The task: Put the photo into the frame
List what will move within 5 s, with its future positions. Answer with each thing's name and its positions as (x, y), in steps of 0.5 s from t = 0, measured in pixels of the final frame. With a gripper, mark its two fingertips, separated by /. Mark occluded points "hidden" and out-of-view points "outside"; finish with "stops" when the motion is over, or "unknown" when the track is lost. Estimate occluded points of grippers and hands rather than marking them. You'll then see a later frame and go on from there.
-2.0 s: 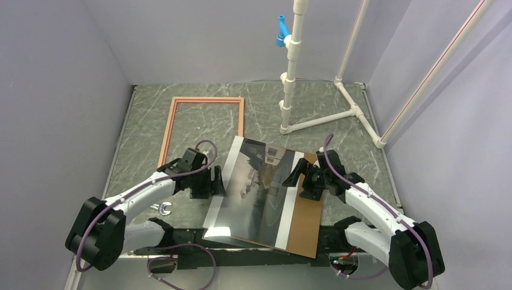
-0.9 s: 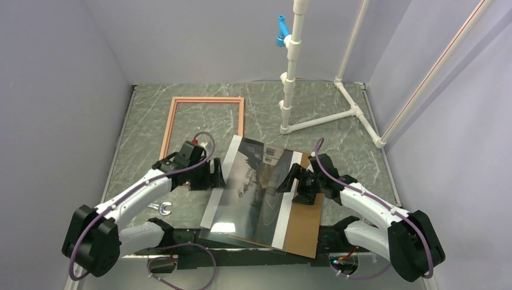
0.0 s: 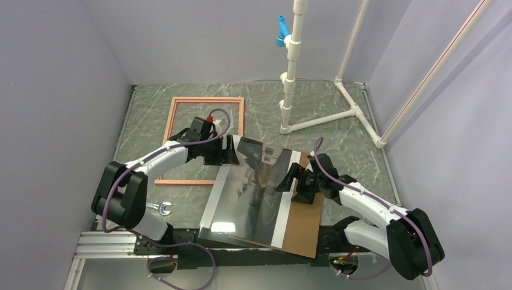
robot's left gripper: (222, 164)/(238, 163) (215, 165)/(234, 164) (218, 169)/(236, 169) (224, 161)/(243, 163) (221, 168)/(235, 168) (229, 169)/(238, 168) (220, 177)/(233, 175) (220, 179)/(232, 177) (221, 184)/(233, 183) (217, 192)/(229, 189) (219, 181)/(229, 178)
robot's right gripper: (276, 189)/(291, 198) (276, 189)/(291, 198) (276, 189)/(291, 198) (276, 189)/(291, 199) (278, 190)/(292, 199) (276, 190)/(290, 199) (284, 188)/(302, 196) (293, 196)/(312, 204) (283, 190)/(300, 199) (280, 189)/(296, 197) (277, 188)/(291, 194)

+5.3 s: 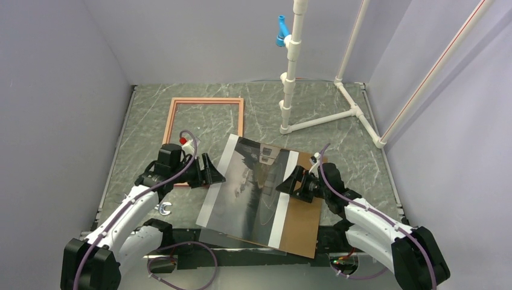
photo print with white borders: (250, 188) (250, 190) (250, 190) (250, 190) (250, 191) (250, 191) (251, 191) (252, 191) (267, 185) stops
brown backing board: (280, 196) (280, 196) (280, 196) (280, 196) (280, 196) (280, 196) (280, 196) (281, 196) (295, 189) stops
clear glazing sheet: (250, 195) (249, 195) (248, 195) (248, 195) (247, 195) (243, 189) (236, 176) (228, 163) (224, 160) (223, 160) (215, 160)
robot's left gripper: (213, 182)/(225, 179) (208, 192)/(221, 188) (211, 196)/(222, 191) (214, 187)/(224, 184) (215, 191)/(216, 190) (209, 177)/(209, 177) (187, 147)/(187, 147) (184, 153)/(184, 153) (180, 153)/(180, 153) (178, 155)/(178, 155) (172, 155)/(172, 155)
robot's right gripper: (276, 188)/(289, 194) (276, 189)/(288, 194) (275, 191)/(287, 196) (275, 192)/(286, 197) (275, 192)/(286, 197) (276, 184)/(289, 188) (274, 183)/(277, 183) (285, 189)/(285, 189) (300, 182)/(300, 182) (318, 176)/(318, 176) (264, 181)/(264, 181)

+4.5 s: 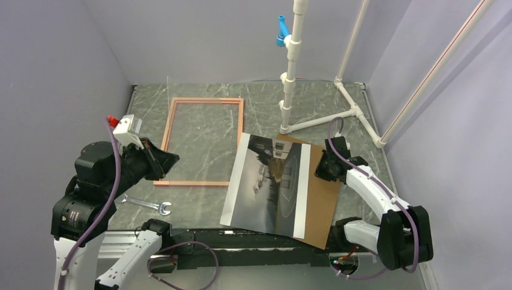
photo print with white borders: (270, 184) (270, 184) (270, 184) (270, 184) (287, 180) stops
clear glazing sheet: (223, 160) (214, 160) (197, 164) (184, 168) (197, 168) (226, 157) (233, 153) (236, 151) (234, 153) (234, 155) (240, 158)
robot's left gripper: (178, 155)/(178, 155) (169, 155)/(169, 155) (145, 158)/(145, 158) (144, 162)/(144, 162) (155, 163)/(155, 163) (177, 152)/(177, 152) (191, 146)/(191, 146) (190, 150)/(190, 150) (187, 150)/(187, 150) (187, 148)/(187, 148) (179, 152)/(193, 150)
robot's right gripper: (316, 174)/(317, 174) (258, 180)/(259, 180) (218, 179)/(218, 179) (221, 197)/(221, 197) (248, 193)/(249, 193) (256, 166)/(275, 165) (263, 155)/(264, 155) (278, 155)/(269, 151) (284, 162)/(273, 157) (277, 168)/(272, 166) (273, 169)/(273, 169)

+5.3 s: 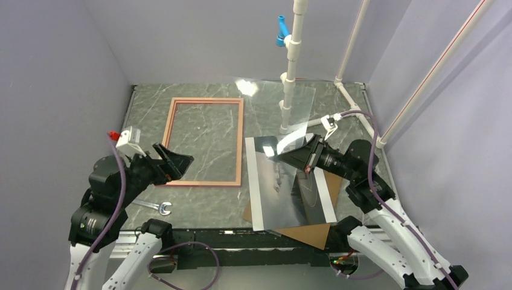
photo print with white borders: (287, 180) (287, 180) (287, 180) (287, 180) (288, 180) (289, 180) (289, 180) (289, 180) (292, 180) (303, 179) (305, 179)
wooden picture frame: (202, 142) (202, 142) (202, 142) (203, 145) (205, 150) (207, 155) (208, 156) (208, 156) (213, 154) (229, 145) (231, 144)
clear glazing sheet: (244, 159) (275, 158) (304, 157) (305, 158) (306, 159) (307, 160) (308, 160) (311, 160) (318, 159) stops
robot's left gripper: (173, 161)/(192, 156) (188, 171)/(205, 167) (200, 179)/(214, 176) (209, 181)/(224, 180) (220, 189)/(234, 189) (227, 198)/(242, 198) (228, 187)/(246, 187) (236, 183)/(249, 181) (246, 186)/(258, 182) (256, 182)/(269, 177) (243, 172)/(259, 169)
robot's right gripper: (278, 155)/(279, 155) (304, 150)/(304, 150) (307, 155)/(308, 155) (309, 156)/(310, 156) (310, 157)/(311, 157) (312, 158)/(312, 158) (311, 159)/(311, 159) (318, 158)/(318, 158) (325, 158)/(326, 158) stops

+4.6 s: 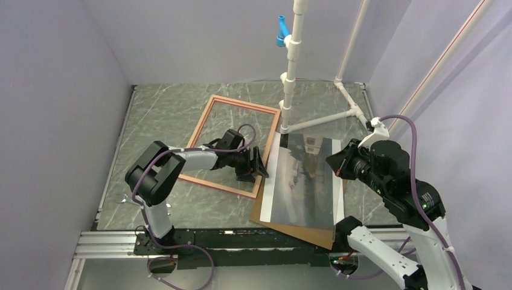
wooden picture frame: (231, 144) (231, 144) (230, 144) (229, 144) (223, 143) (217, 144) stops
clear glazing sheet: (320, 159) (317, 159) (313, 159) (310, 159) (310, 159) (310, 159) (308, 158) (302, 156) (308, 152) (321, 146) (318, 146)
robot's left gripper: (256, 181)/(269, 176) (232, 164)/(249, 163) (211, 175)/(230, 183) (212, 181)/(229, 191) (214, 182)/(225, 189) (220, 184)/(229, 189) (222, 182)/(240, 192) (214, 163)/(232, 165) (229, 184)/(244, 188) (241, 207)/(258, 213) (242, 207)/(260, 212)
robot's right gripper: (327, 157)/(328, 157) (324, 159)/(324, 159) (319, 159)/(319, 159) (315, 158)/(315, 158) (315, 158)/(315, 158) (315, 159)/(315, 159) (314, 158)/(314, 158) (304, 156)/(304, 156) (309, 150)/(310, 150) (333, 139)/(333, 139) (333, 143)/(333, 143)

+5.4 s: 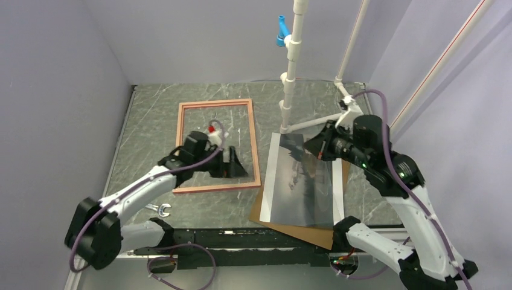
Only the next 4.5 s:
clear glazing sheet: (300, 146) (258, 132) (224, 124) (219, 129) (217, 134) (215, 136) (214, 137) (215, 139) (216, 142) (216, 144)
robot's left gripper: (232, 174)/(247, 175) (175, 161)/(190, 151) (157, 169)/(175, 158) (157, 174)/(172, 164) (159, 175)/(171, 167) (163, 175)/(174, 168) (166, 172)/(175, 166) stops
robot's right gripper: (304, 143)/(304, 143) (263, 126)/(263, 126) (231, 104)/(231, 104) (225, 100)/(226, 100) (222, 98)/(222, 98) (221, 100)/(221, 101) (219, 102)/(219, 102) (220, 103)/(220, 103) (220, 107)/(220, 108) (221, 111)/(221, 111)

